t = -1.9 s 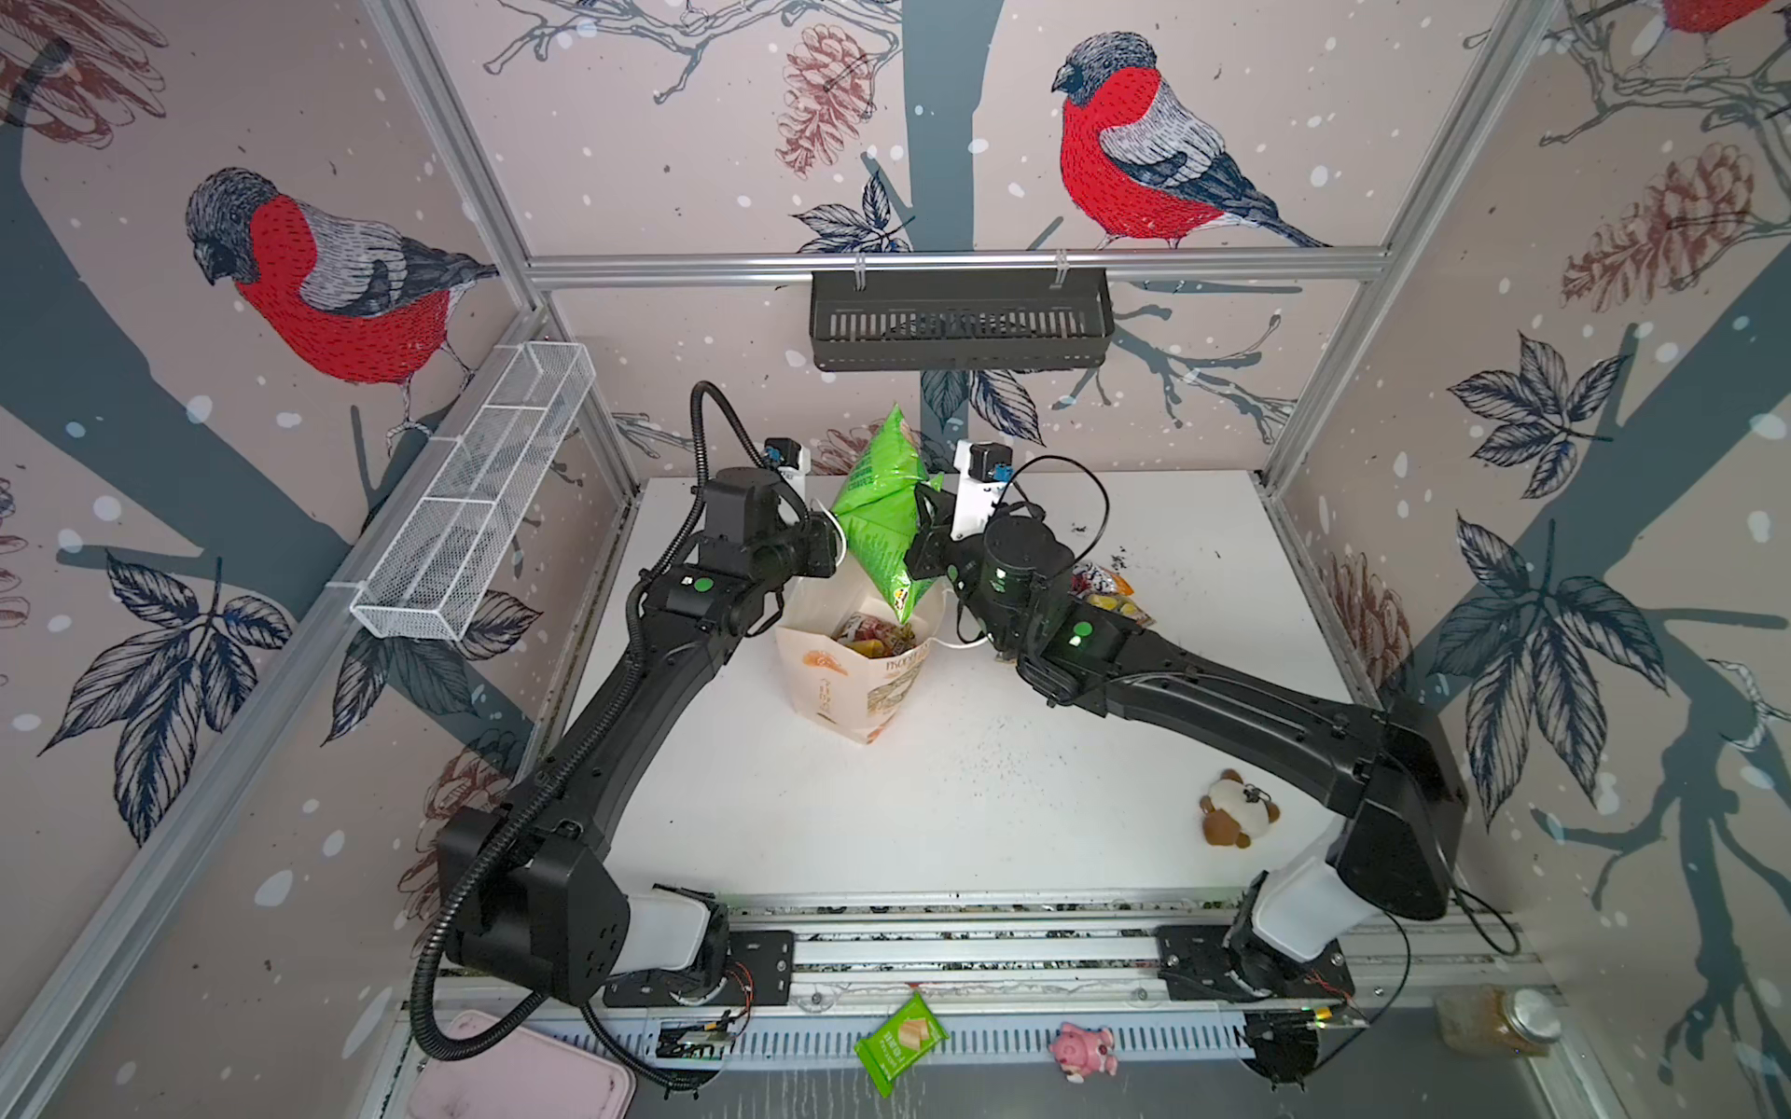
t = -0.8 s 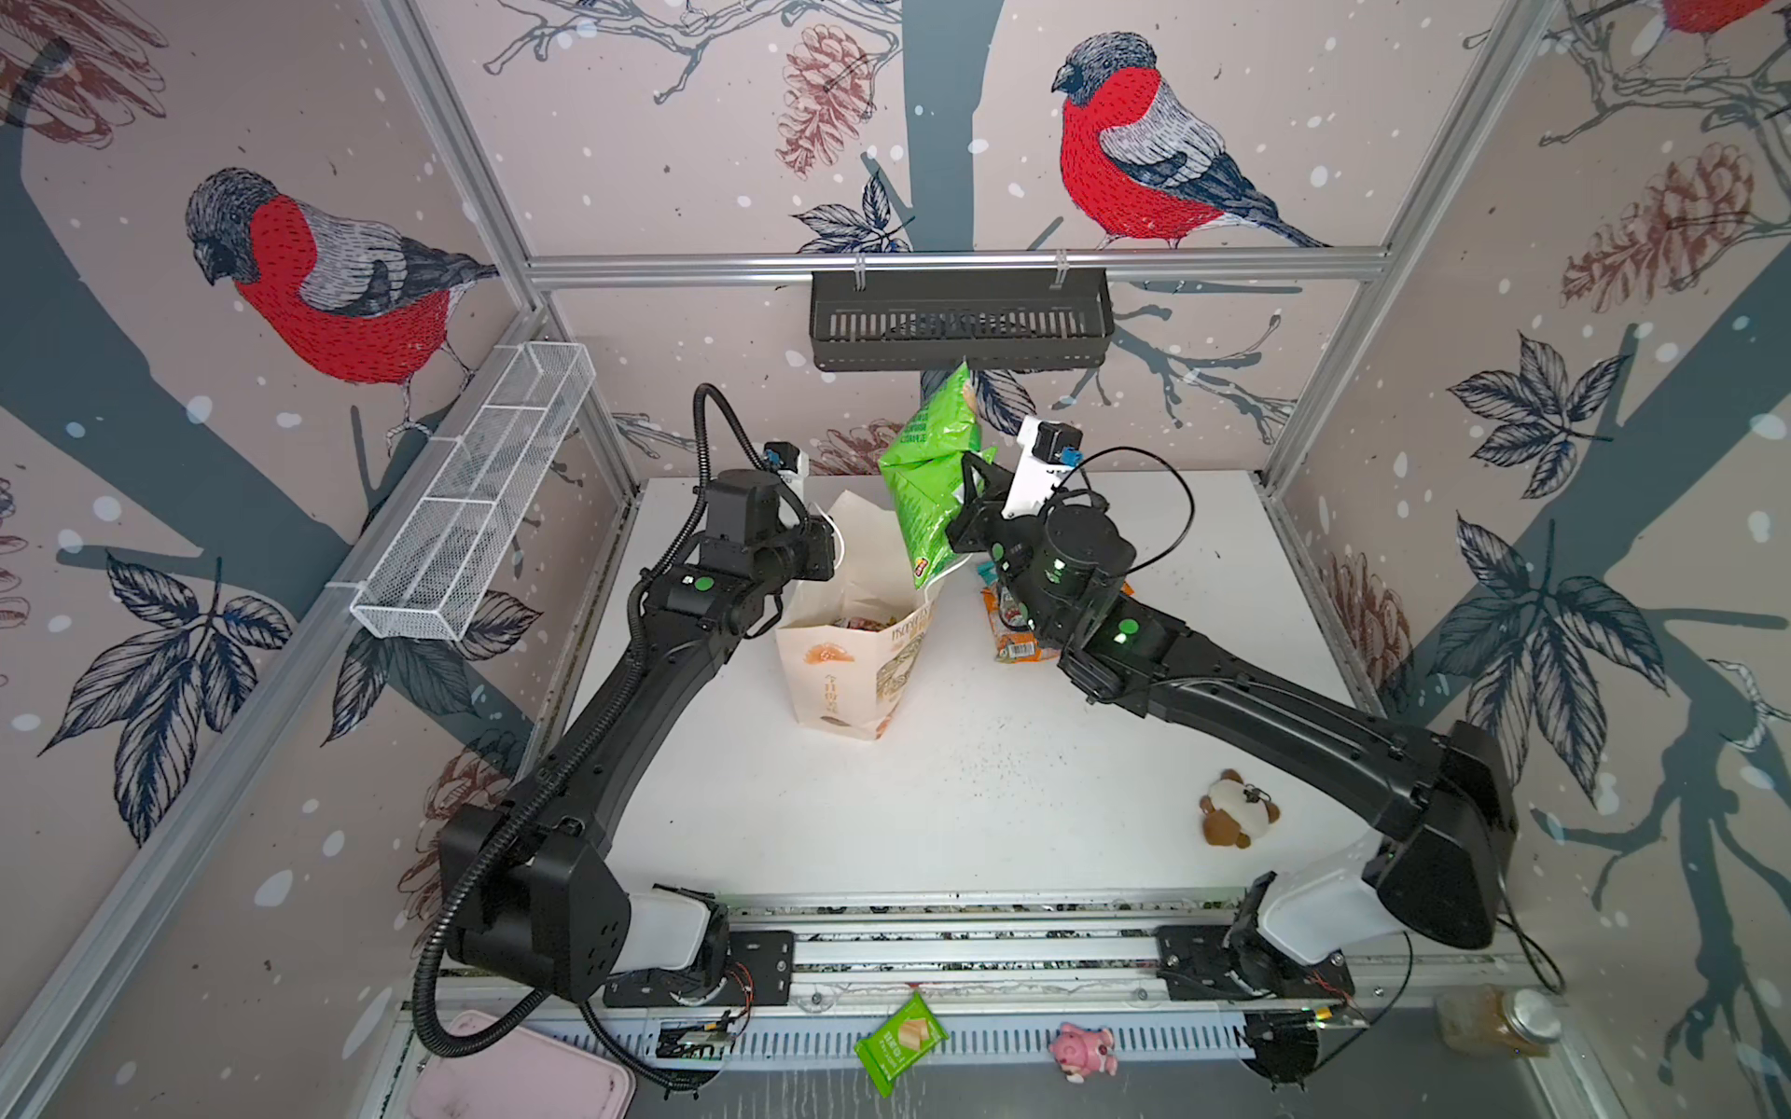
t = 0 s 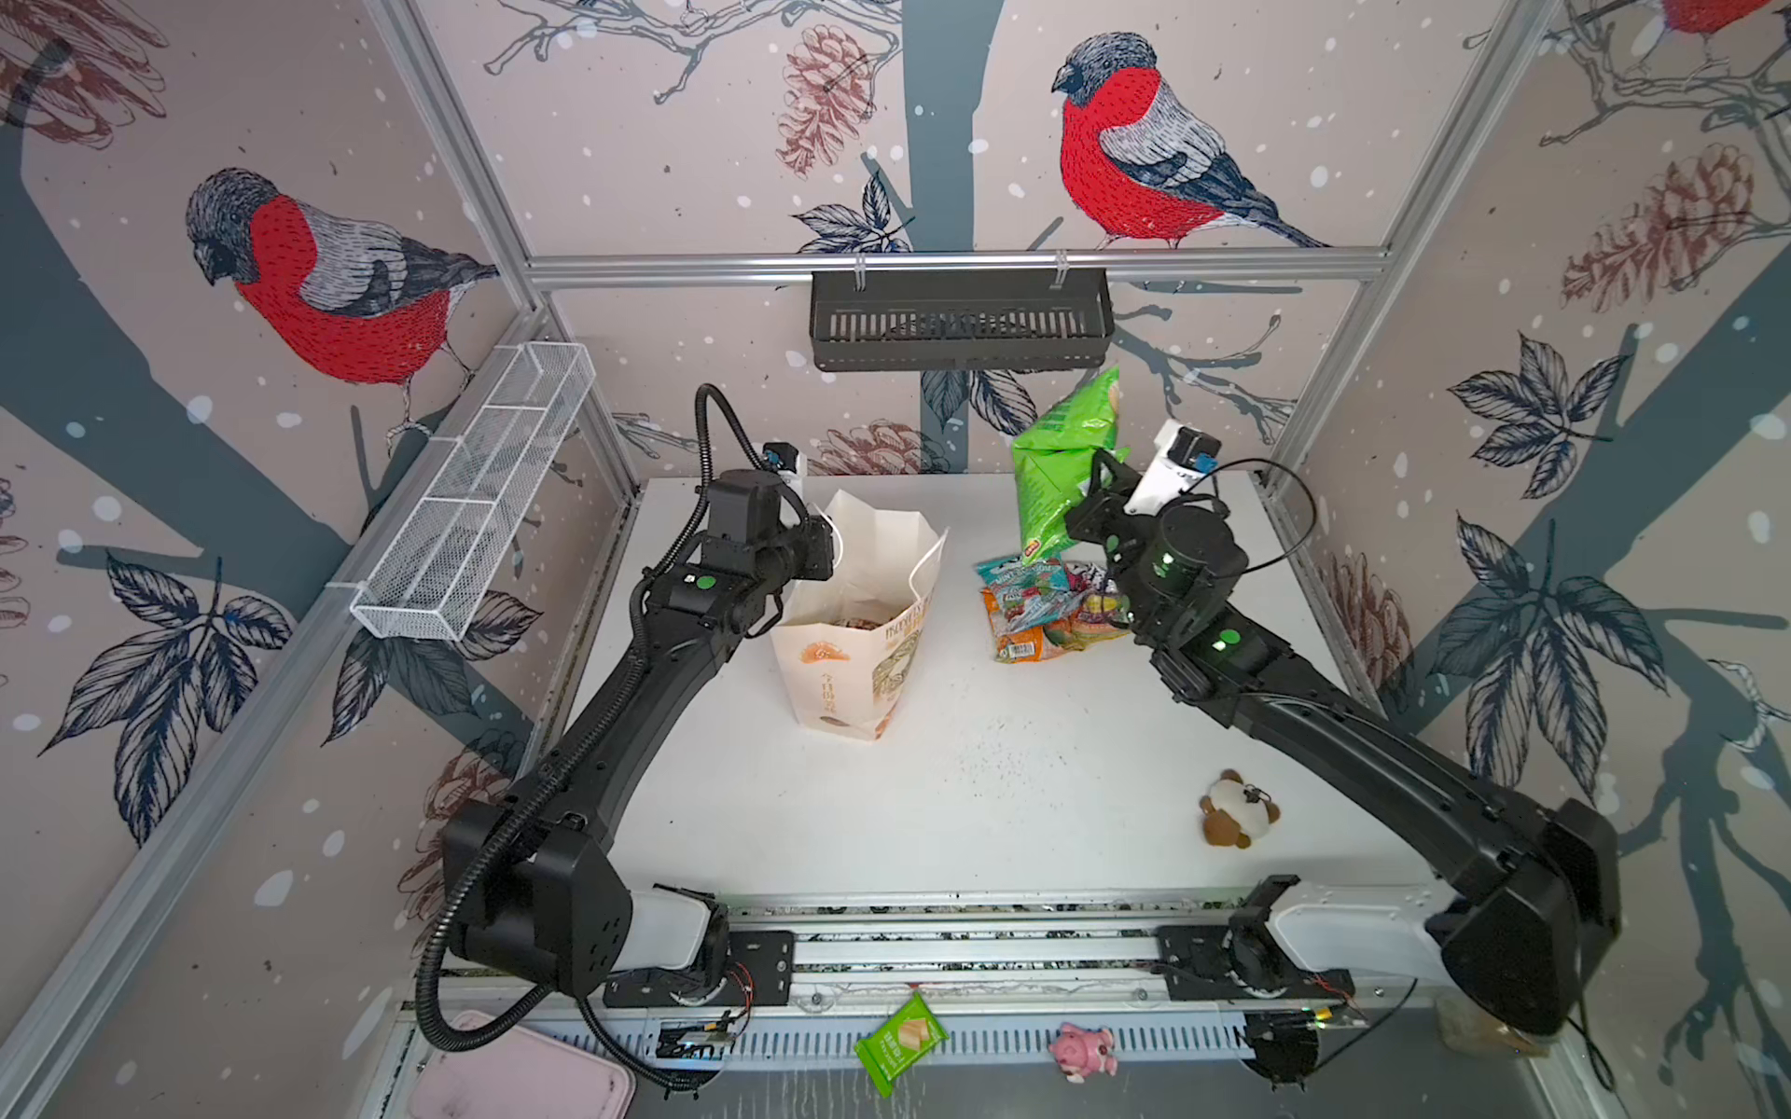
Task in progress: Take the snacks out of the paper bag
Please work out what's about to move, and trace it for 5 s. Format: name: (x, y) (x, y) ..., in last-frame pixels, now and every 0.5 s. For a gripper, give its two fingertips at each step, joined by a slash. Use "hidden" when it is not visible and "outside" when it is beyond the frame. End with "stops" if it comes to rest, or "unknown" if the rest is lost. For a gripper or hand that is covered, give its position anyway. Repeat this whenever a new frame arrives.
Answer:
green snack bag: (1066, 462) (1181, 529) (1170, 585) (1181, 603) stops
paper bag: (859, 615) (859, 615) (862, 615) (862, 615) (866, 613) (865, 610) (860, 605) (855, 600) (840, 574) (859, 582) (888, 611)
robot's left gripper: (821, 526)/(822, 526) (825, 526)/(826, 526) (828, 526)/(829, 526) (825, 526)/(826, 526) (814, 522)/(815, 522) (808, 521)/(809, 521) (798, 518)/(799, 518) (792, 514)/(794, 514) (775, 480)/(776, 480) (833, 483)/(835, 483) (899, 533)/(900, 534)
robot's right gripper: (1102, 457)/(1102, 457) (1207, 520)/(1207, 520) (1181, 554)/(1181, 554) (1135, 548)/(1194, 569) (1070, 532)/(1135, 542) (1012, 489)/(1076, 480) (958, 496)/(1020, 482) (956, 530)/(1017, 513) (956, 545)/(1015, 526) (971, 555)/(1031, 537) (1021, 577)/(1083, 568)

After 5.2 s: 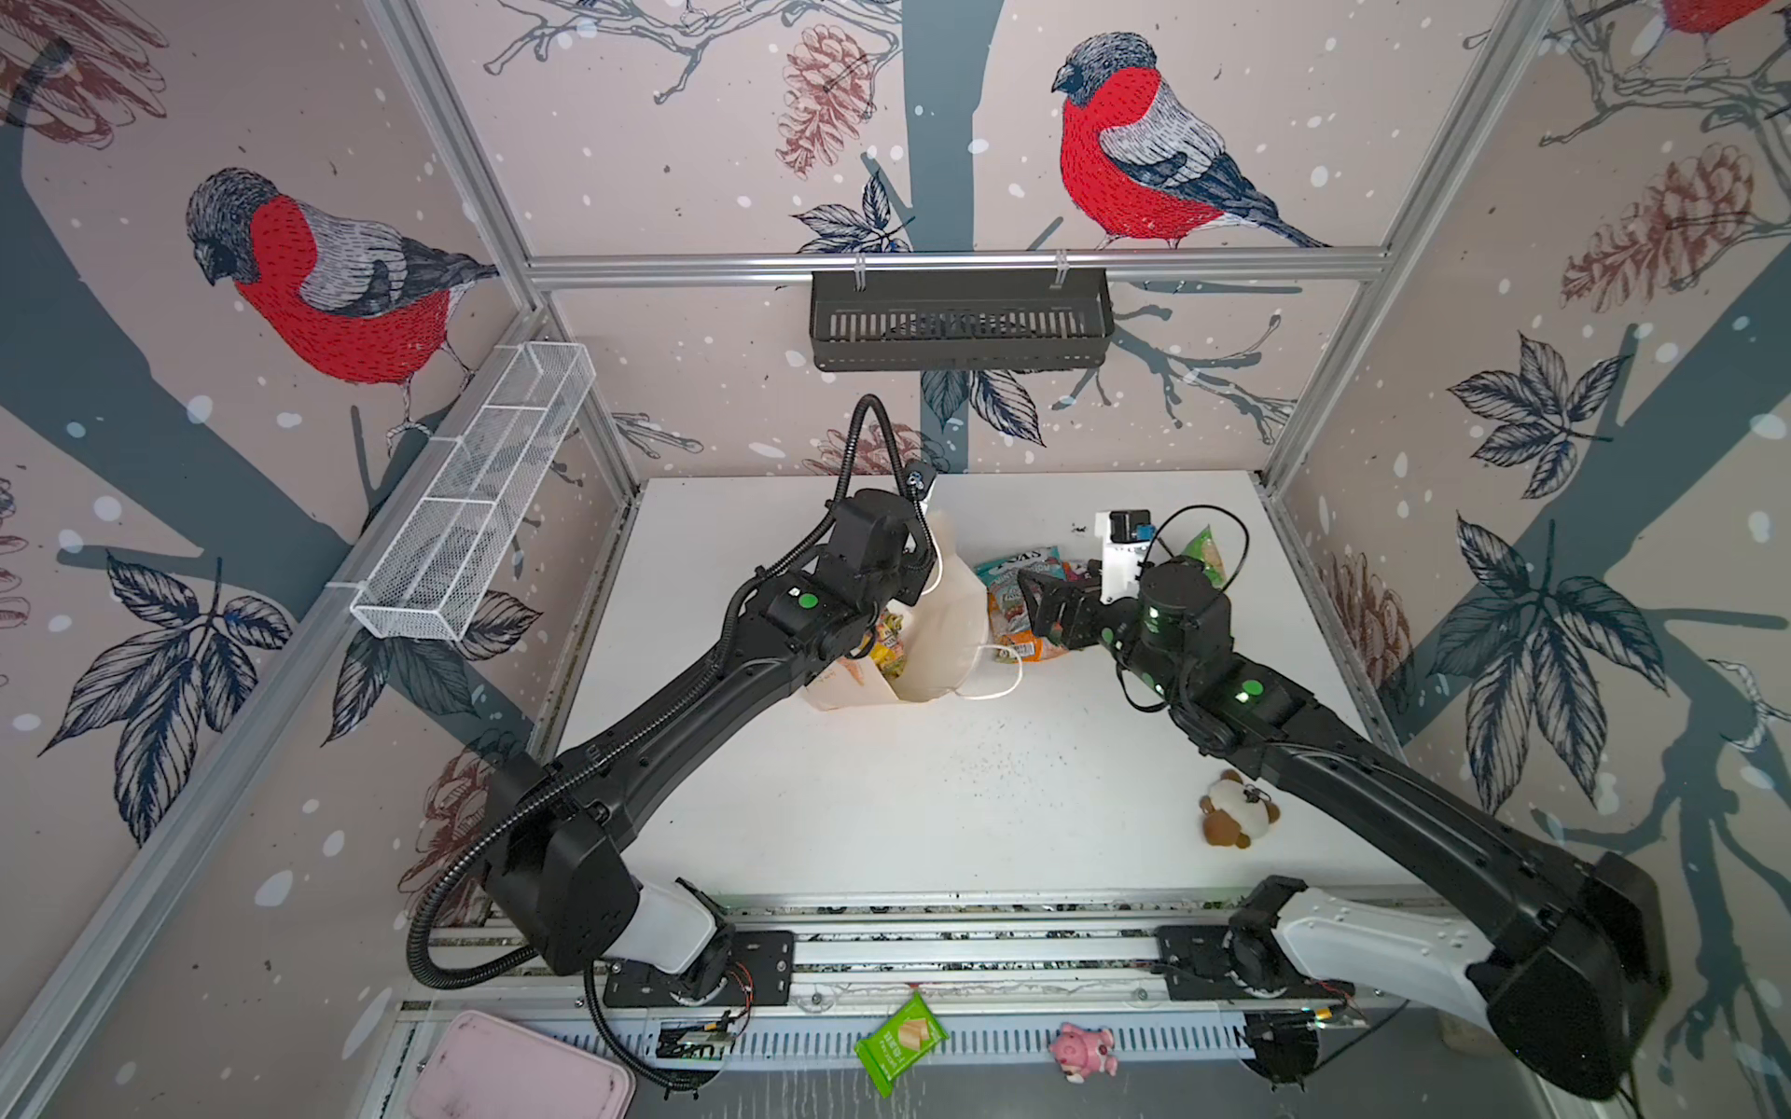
paper bag: (895, 621) (899, 626) (901, 638) (901, 652) stops
robot's left gripper: (903, 529)/(904, 530) (927, 540)/(928, 540) (949, 587)/(951, 587) (964, 587)/(966, 587) (954, 600)/(955, 601) (958, 586)/(959, 586) (954, 582)/(955, 582) stops
robot's right gripper: (1022, 575)/(1084, 567) (1017, 588)/(1076, 576) (1029, 625)/(1085, 611) (1032, 632)/(1086, 620) (996, 680)/(1044, 660) (946, 699)/(985, 673) (912, 700)/(943, 680) (895, 696)/(927, 676) (878, 697)/(915, 676) (864, 697)/(906, 676) (844, 684)/(888, 665)

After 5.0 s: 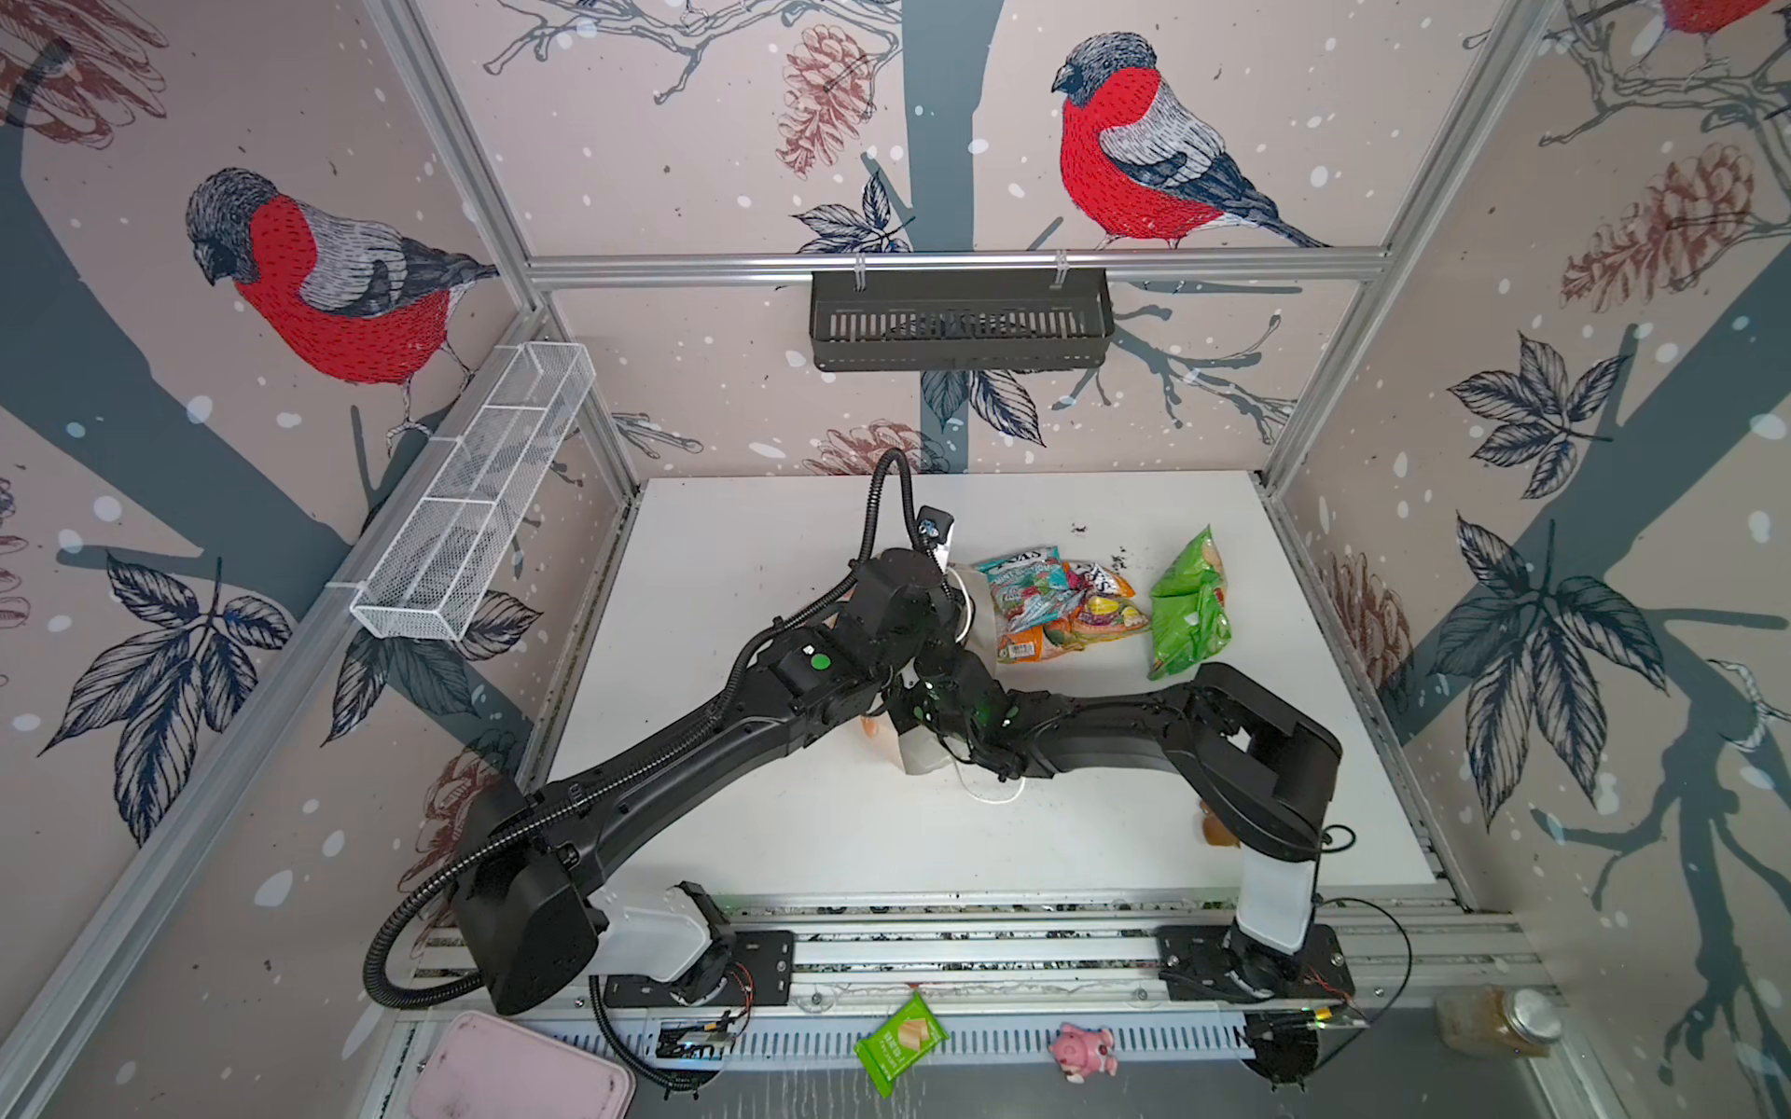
yellow snack bag: hidden hidden hidden hidden hidden hidden (884, 669) (890, 656) (895, 640) (901, 624) (915, 596)
robot's left gripper: (944, 577)/(945, 578) (939, 581)/(940, 581) (935, 579)/(937, 580) (926, 572)/(927, 573) (920, 570)/(921, 570) (916, 560)/(917, 561) (912, 560)/(913, 561) (903, 560)/(904, 560) (898, 561)/(899, 561) stops
robot's right gripper: (843, 683)/(887, 665) (845, 675)/(872, 665) (854, 672)/(867, 668) (864, 665)/(864, 665) (867, 665)/(867, 665) (879, 662)/(879, 662) (884, 650)/(884, 650) (893, 629)/(893, 629) (907, 611)/(907, 611) (904, 604)/(904, 604) (932, 581)/(932, 581)

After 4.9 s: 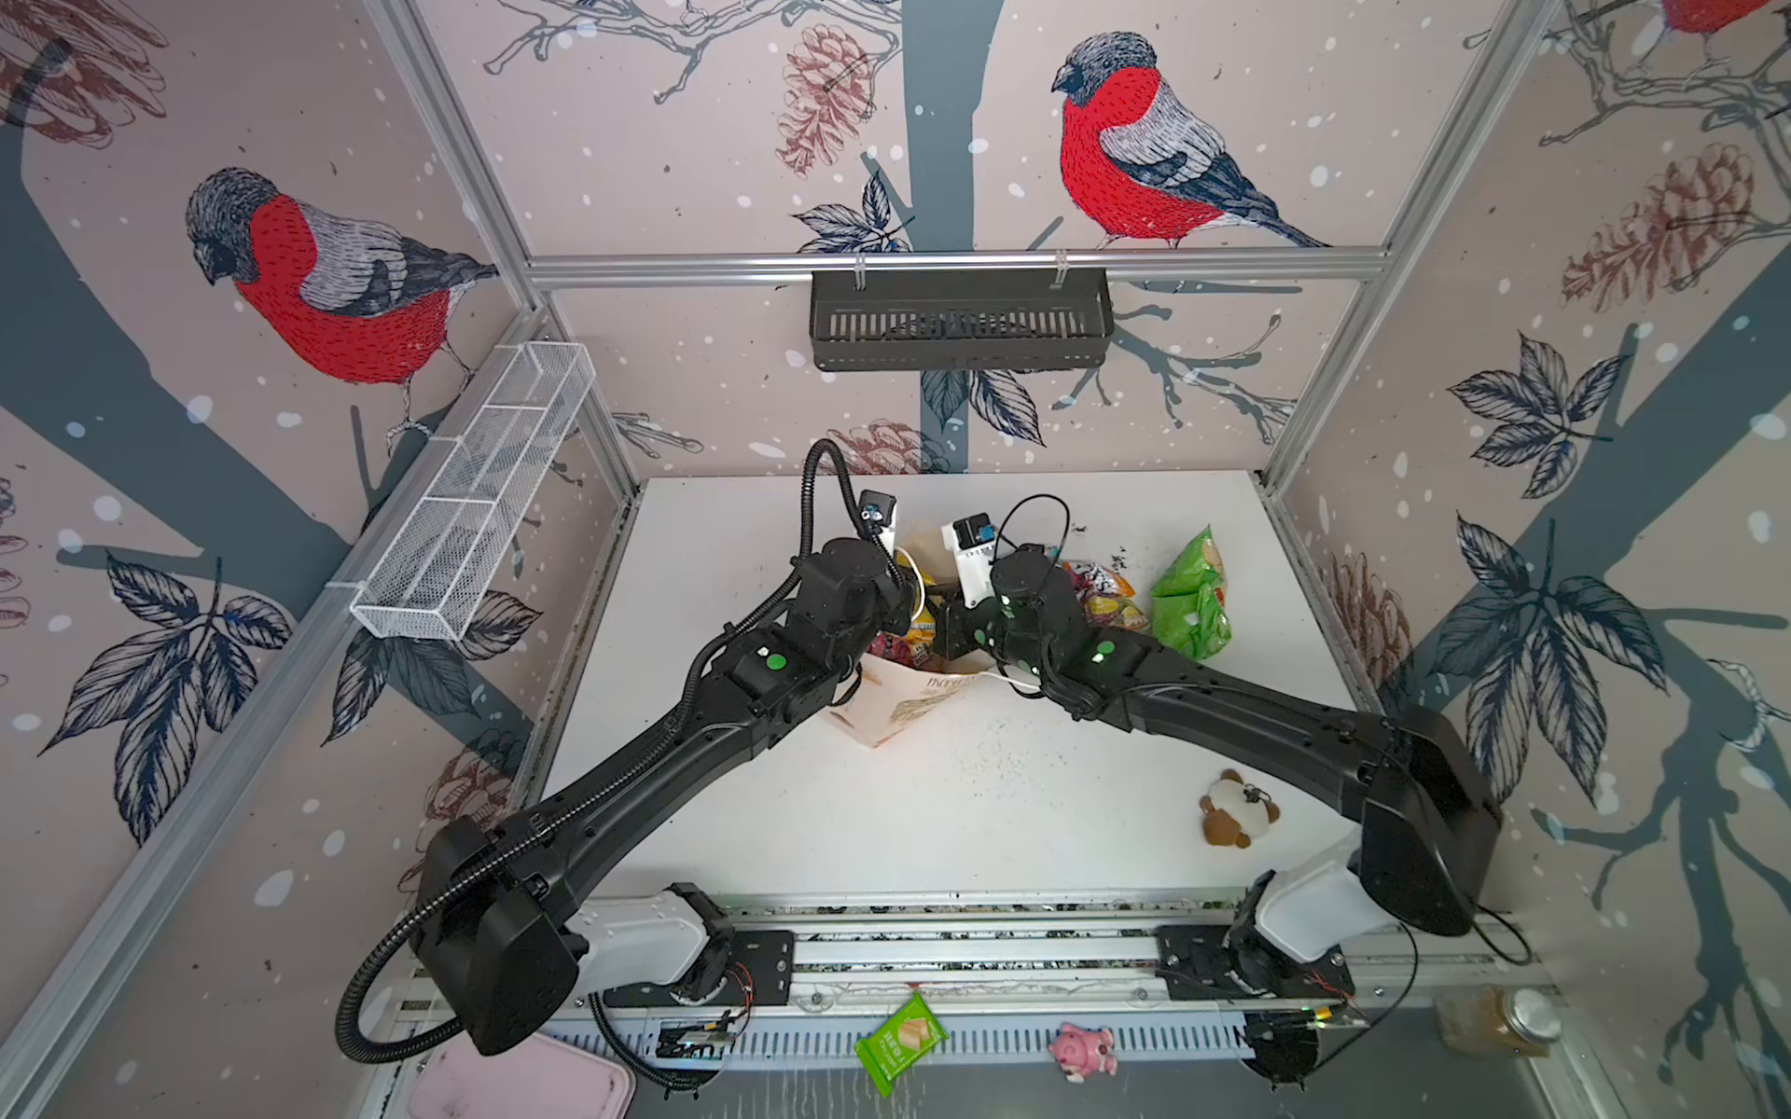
paper bag: (907, 638) (926, 629) (943, 629) (948, 620) (950, 614) (943, 623) (937, 630) (918, 615) (907, 615) (895, 610) (891, 608)
yellow snack bag: (909, 601) (929, 579) (943, 568) (943, 554) (945, 533) (956, 486) (968, 457) (977, 434) (1080, 428) (1108, 495) (1089, 542)
robot's left gripper: (891, 555)/(892, 555) (890, 547)/(891, 548) (887, 545)/(889, 545) (886, 536)/(887, 536) (880, 537)/(881, 537) (872, 547)/(873, 547) (860, 547)/(861, 547) (844, 554)/(846, 554) (830, 552)/(832, 552) (812, 549)/(813, 549) (806, 547)/(808, 547)
robot's right gripper: (922, 589)/(922, 589) (945, 571)/(945, 571) (961, 562)/(961, 562) (962, 547)/(962, 547) (963, 526)/(963, 526) (984, 482)/(984, 482) (996, 468)/(996, 468) (1012, 439)/(1012, 439) (1102, 430)/(1102, 430) (1137, 493)/(1137, 493) (1105, 533)/(1105, 533)

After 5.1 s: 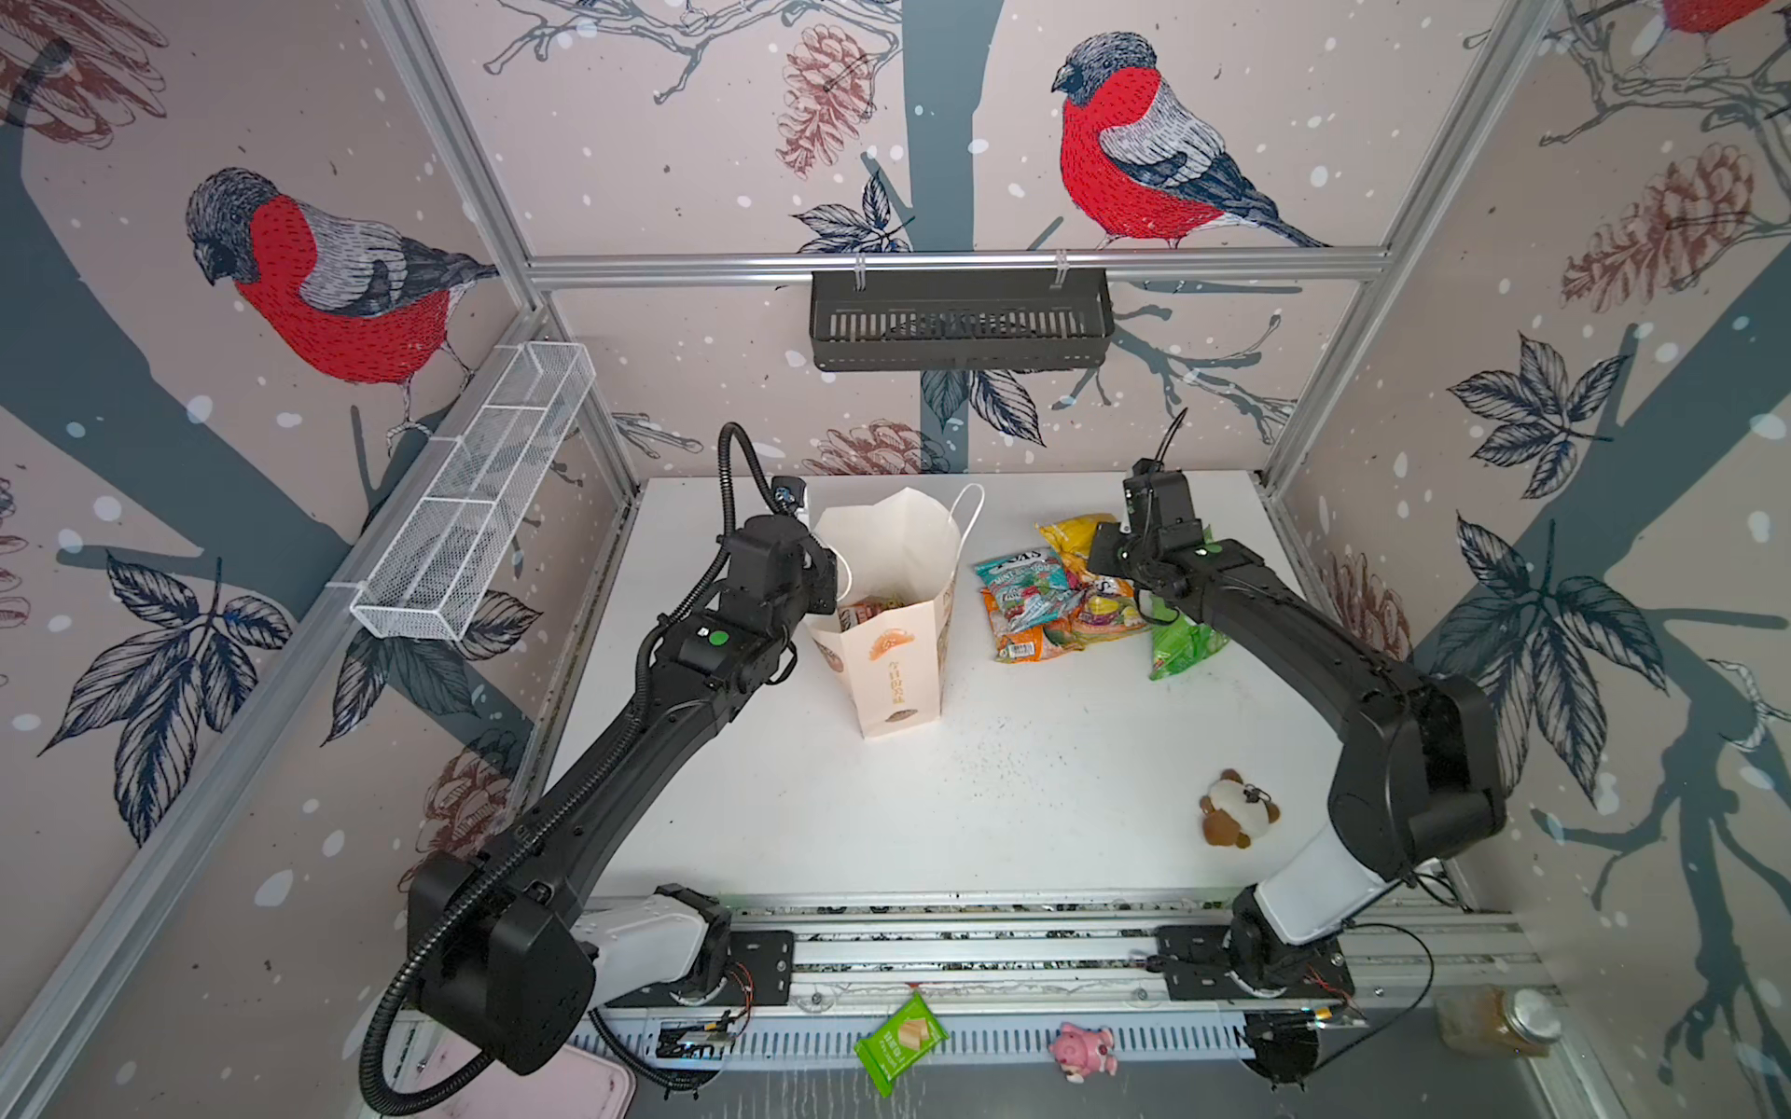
paper bag: (890, 607) (890, 607) (890, 607) (890, 607) (890, 607) (886, 602) (888, 595) (905, 608) (908, 632) (913, 658) (900, 661)
yellow snack bag: (1086, 551) (1106, 579) (1111, 585) (1117, 588) stops
robot's left gripper: (806, 547)/(807, 547) (806, 547)/(807, 547) (806, 547)/(807, 547) (807, 547)/(808, 547) (806, 547)/(808, 548) (815, 533)/(817, 534) (845, 494)/(846, 495) (933, 534)/(934, 535) (957, 568)/(958, 568) (982, 620)/(983, 621) (960, 621)/(960, 621)
robot's right gripper: (1107, 538)/(1107, 538) (1136, 572)/(1136, 572) (1129, 575)/(1146, 581) (1117, 543)/(1161, 558) (1081, 507)/(1139, 518) (1041, 502)/(1103, 500) (1037, 538)/(1094, 532) (1042, 576)/(1094, 570) (1057, 607)/(1109, 604) (1071, 612)/(1124, 611) (1059, 632)/(1108, 629)

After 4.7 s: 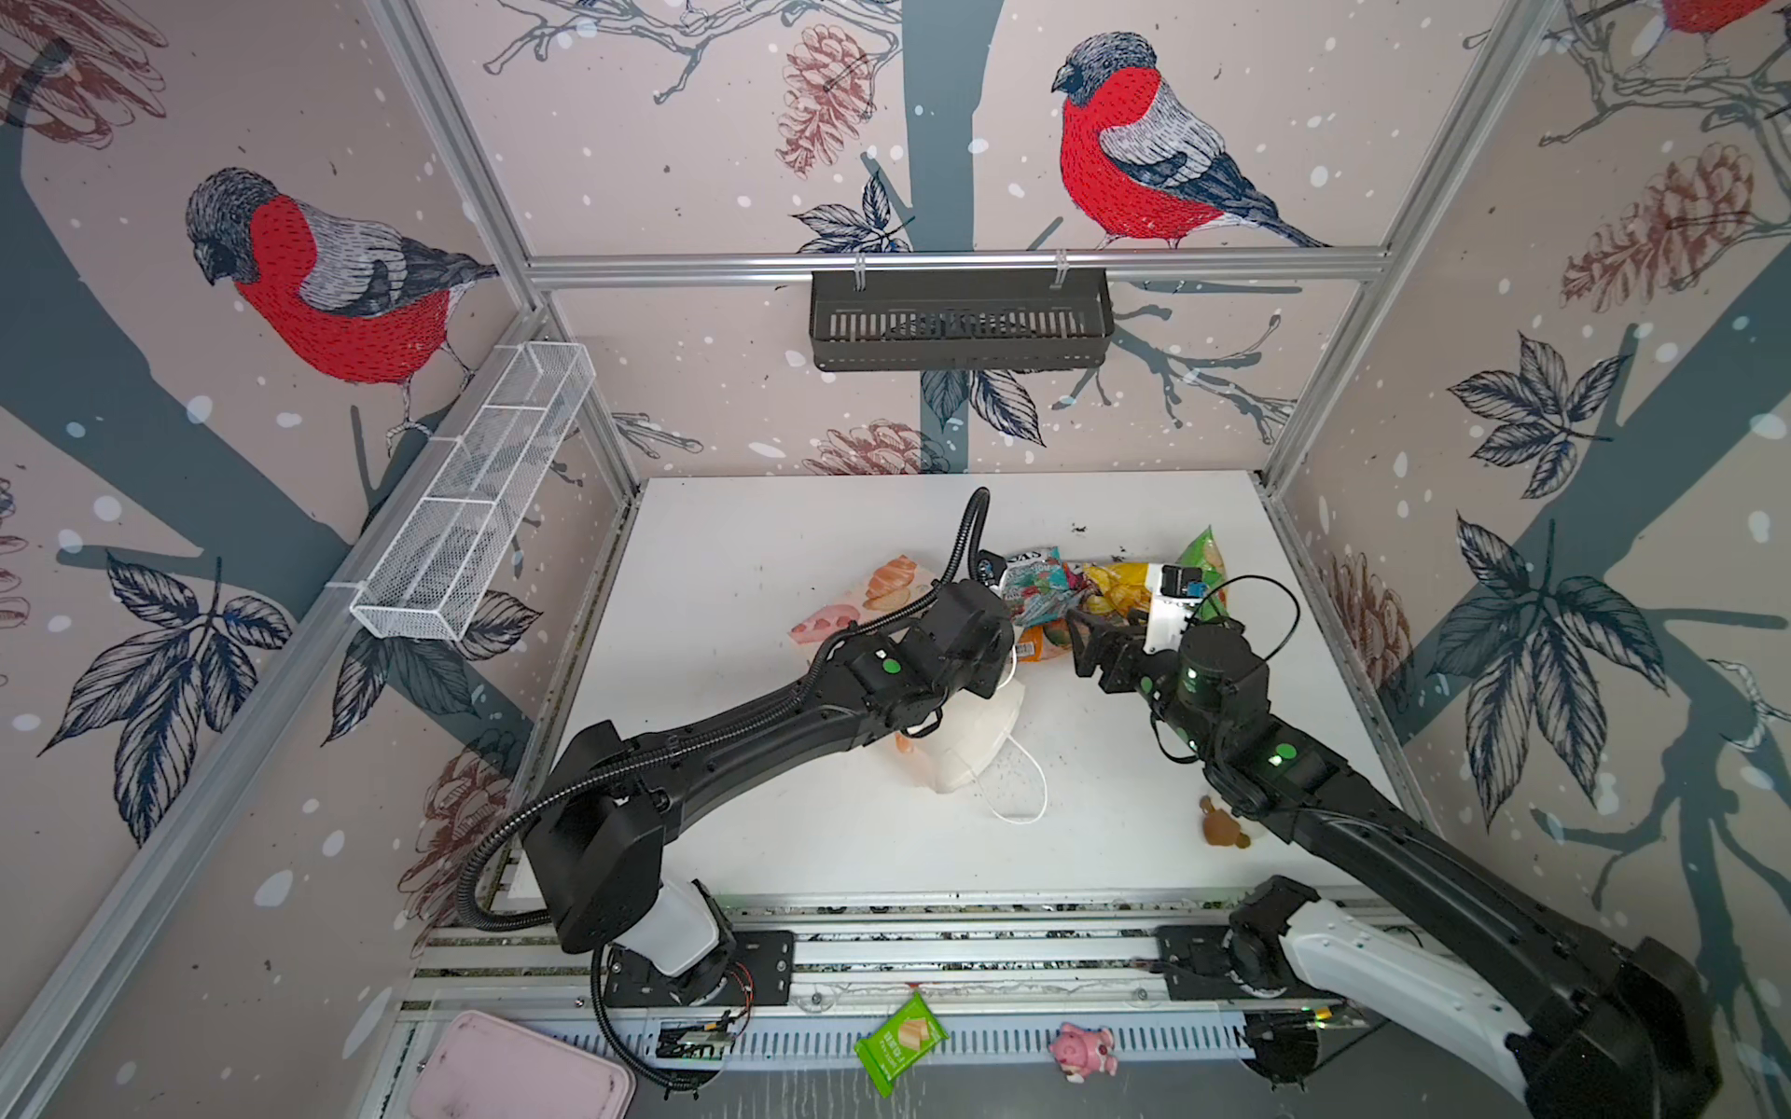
paper bag: (915, 669) (887, 655) stops
robot's left gripper: (983, 631)/(984, 632) (945, 605)/(946, 605) (947, 591)/(949, 591) (946, 584)/(947, 585) (940, 577)/(942, 578) (942, 576)/(943, 577) (934, 578)/(936, 578) stops
robot's right gripper: (1071, 614)/(1124, 614) (1032, 654)/(1076, 647) (952, 693)/(993, 672) (919, 695)/(949, 677) (894, 704)/(922, 688) (876, 705)/(910, 684) (863, 685)/(898, 666) (850, 662)/(890, 647) (839, 642)/(880, 632) (855, 629)/(869, 626) (851, 633)/(882, 625)

